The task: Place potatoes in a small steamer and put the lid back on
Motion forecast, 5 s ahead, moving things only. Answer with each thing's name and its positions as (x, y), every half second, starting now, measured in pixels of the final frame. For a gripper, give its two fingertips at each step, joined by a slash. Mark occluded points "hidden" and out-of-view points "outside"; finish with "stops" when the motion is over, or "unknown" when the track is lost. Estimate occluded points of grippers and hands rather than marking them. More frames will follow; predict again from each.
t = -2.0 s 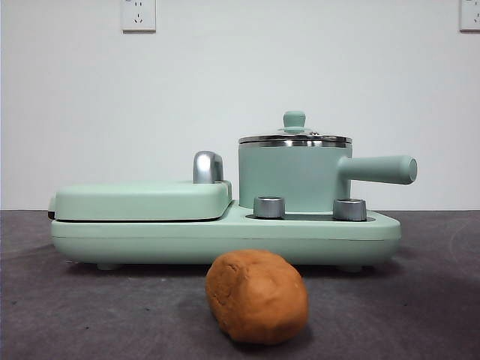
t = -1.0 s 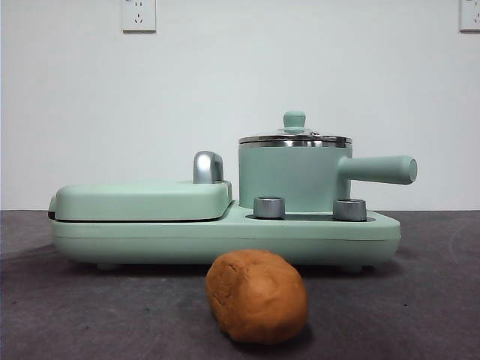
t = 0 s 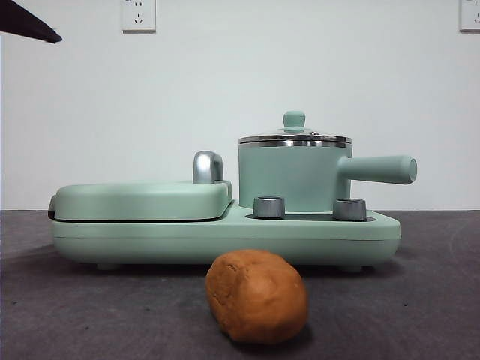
glass lid with green knob: (295, 133) (295, 133) (295, 133) (295, 133) (295, 133) (295, 133) (295, 133) (295, 133) (295, 133) (295, 130) (289, 89)
left gripper: (60, 40)/(81, 0) (103, 41)/(130, 0) (190, 54)/(226, 9) (247, 77)/(292, 53) (270, 103)/(314, 92) (274, 120)/(318, 110) (277, 129)/(320, 122) (284, 126)/(311, 123) (287, 125)/(308, 122) (286, 123)/(307, 120) (280, 75)/(303, 71)

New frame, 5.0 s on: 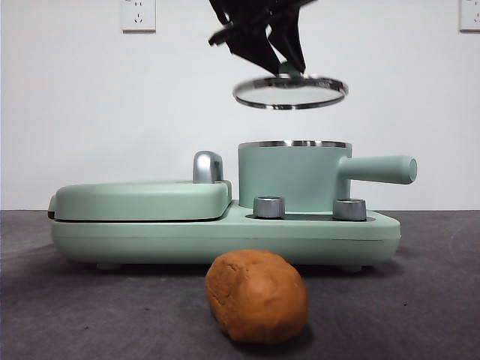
brown potato: (257, 297) (257, 297) (257, 297) (257, 297) (257, 297) (255, 200) (295, 121) hidden hidden hidden hidden
glass lid with green knob: (290, 89) (254, 65) (191, 21) (148, 1) (132, 4) (132, 5) (135, 21) (138, 20) (169, 14) (244, 31) (283, 112)
left gripper: (281, 76)/(304, 72) (266, 61)/(291, 60) outside outside outside outside outside outside outside (246, 15)/(273, 13) (276, 98)/(299, 97)
right gripper: outside outside (371, 21)/(438, 95) (232, 115)/(323, 164) (209, 292)/(306, 290) (234, 221)/(287, 202) (281, 132)/(315, 124) (275, 139)/(321, 138) (360, 59)/(416, 72) outside outside

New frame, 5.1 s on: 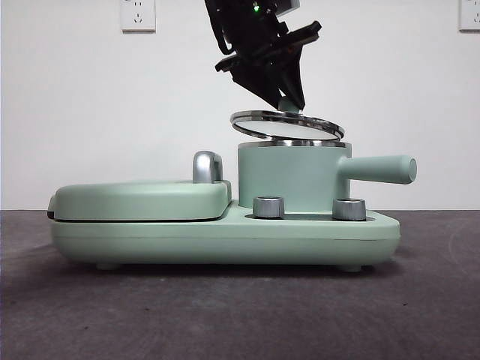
glass lid with green knob: (287, 123) (293, 119) (295, 126) (296, 130) stops
left gripper: (281, 110)/(303, 109) (284, 105)/(307, 104) (286, 116)/(308, 113) (288, 123)/(310, 120) (279, 126)/(307, 120) (258, 127)/(303, 114) outside outside outside outside outside

